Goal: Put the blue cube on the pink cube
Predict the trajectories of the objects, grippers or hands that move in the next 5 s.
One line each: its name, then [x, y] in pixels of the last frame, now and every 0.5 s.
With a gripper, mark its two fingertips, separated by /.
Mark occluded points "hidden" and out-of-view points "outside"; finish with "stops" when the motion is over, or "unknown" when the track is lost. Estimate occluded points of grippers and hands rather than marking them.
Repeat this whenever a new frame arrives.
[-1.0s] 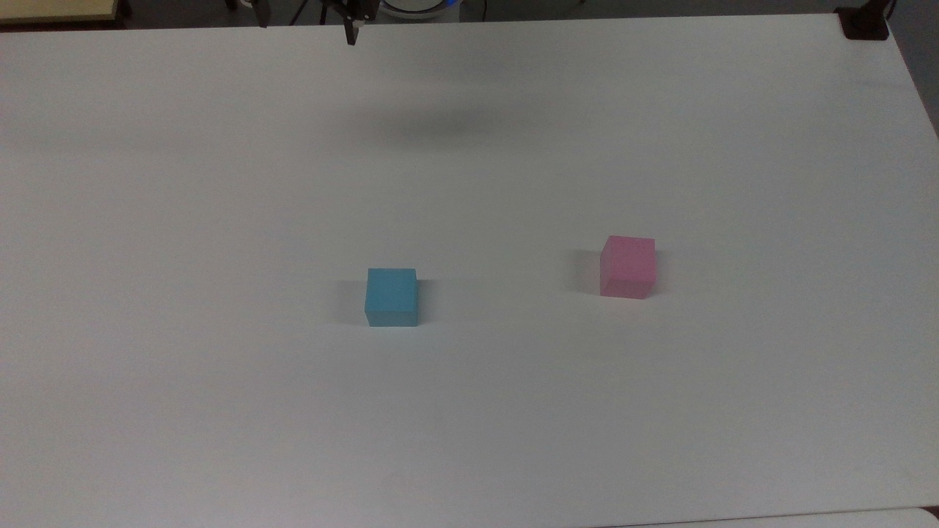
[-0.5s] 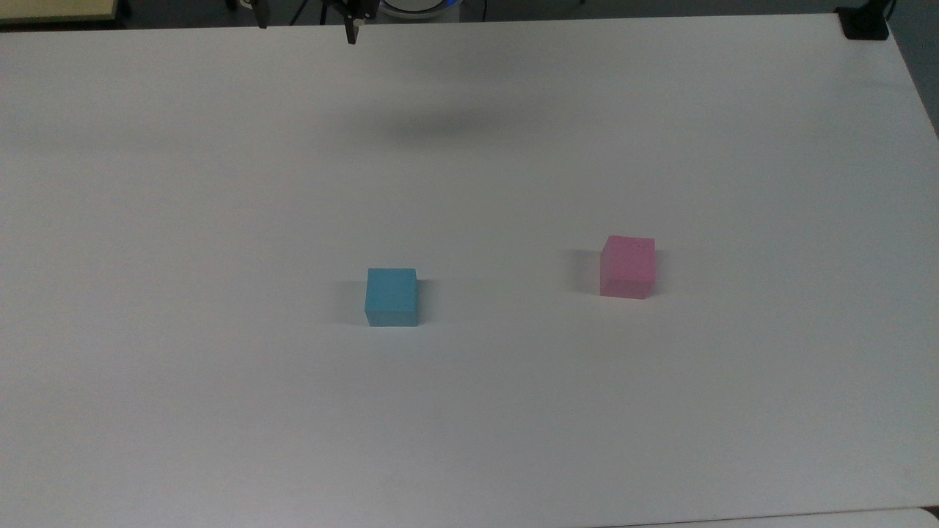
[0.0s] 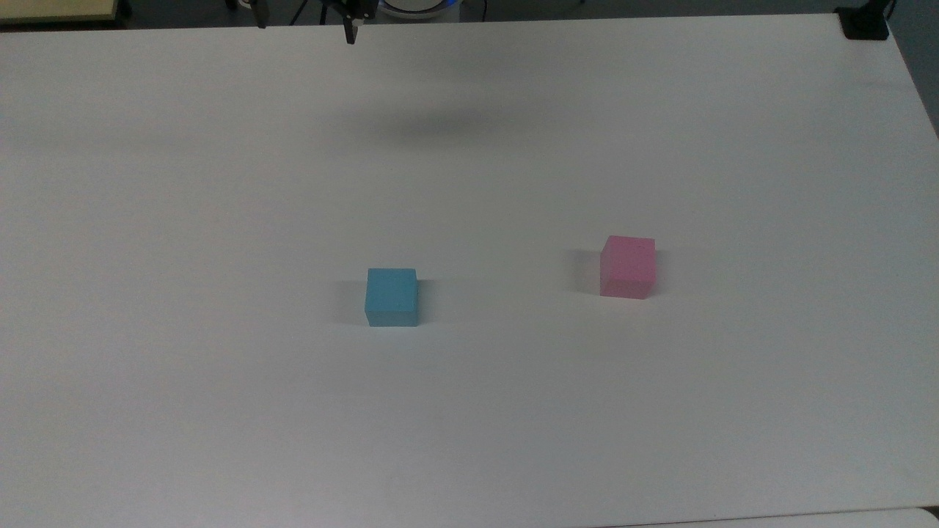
blue cube: [392, 296] [392, 296] [392, 296] [392, 296] [392, 296] [391, 297] [392, 299] [423, 294] [527, 262] [643, 229] [634, 252]
gripper: [268, 25]/[348, 38] [268, 25]/[348, 38] [266, 32]/[346, 45] [274, 96]/[353, 106] [307, 210]/[379, 213] [353, 270]/[419, 273] [355, 271]/[422, 275] [384, 301]/[426, 305] [517, 253]/[562, 252] [621, 224]/[666, 221] [612, 242]/[674, 238]

